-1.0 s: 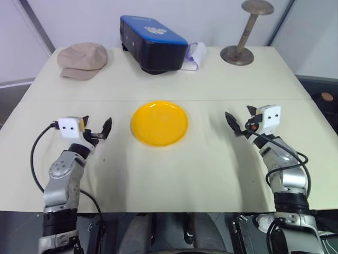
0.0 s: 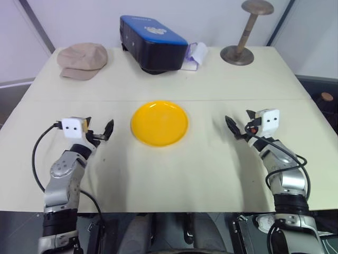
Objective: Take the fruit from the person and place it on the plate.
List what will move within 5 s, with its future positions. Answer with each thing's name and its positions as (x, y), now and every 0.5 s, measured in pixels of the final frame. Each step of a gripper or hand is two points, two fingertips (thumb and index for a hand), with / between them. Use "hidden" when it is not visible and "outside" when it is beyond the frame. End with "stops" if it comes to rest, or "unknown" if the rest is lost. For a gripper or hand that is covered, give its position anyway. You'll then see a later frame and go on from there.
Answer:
red and yellow peach: hidden hidden (327, 32) (226, 43) (227, 47) (229, 56) (227, 67) (225, 62) (224, 64) (224, 68) (222, 71)
left gripper: (113, 119)/(91, 116) (113, 119)/(91, 116) (112, 118)/(90, 115) (114, 115)/(92, 108) (116, 116)/(95, 108) (124, 117)/(104, 108) (132, 111)/(118, 97) (136, 114)/(121, 100) stops
right gripper: (225, 115)/(246, 110) (226, 115)/(247, 110) (227, 114)/(248, 109) (226, 115)/(247, 110) (224, 98)/(241, 97) (211, 79)/(229, 77) (209, 80)/(227, 77) (207, 68)/(225, 67) (206, 67)/(224, 66) (204, 70)/(224, 68) (202, 72)/(224, 70)
human hand: outside outside outside (241, 47)/(210, 37) (241, 50)/(212, 40) (244, 59)/(212, 47) (241, 71)/(209, 58) (239, 67)/(207, 53) (239, 70)/(208, 54) (240, 74)/(209, 59) (245, 68)/(222, 55)

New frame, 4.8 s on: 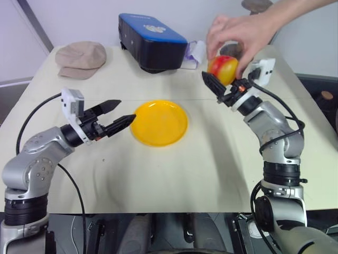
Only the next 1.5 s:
red and yellow peach: (223, 70) (221, 72) (188, 97) (165, 115)
left gripper: (136, 114)/(121, 101) (135, 114)/(120, 100) (126, 123)/(109, 111) (118, 130)/(100, 120)
right gripper: (202, 71)/(224, 70) (201, 73)/(223, 71) (173, 102)/(189, 93) (152, 120)/(165, 106)
human hand: (238, 78)/(210, 61) (256, 52)/(240, 45) outside outside

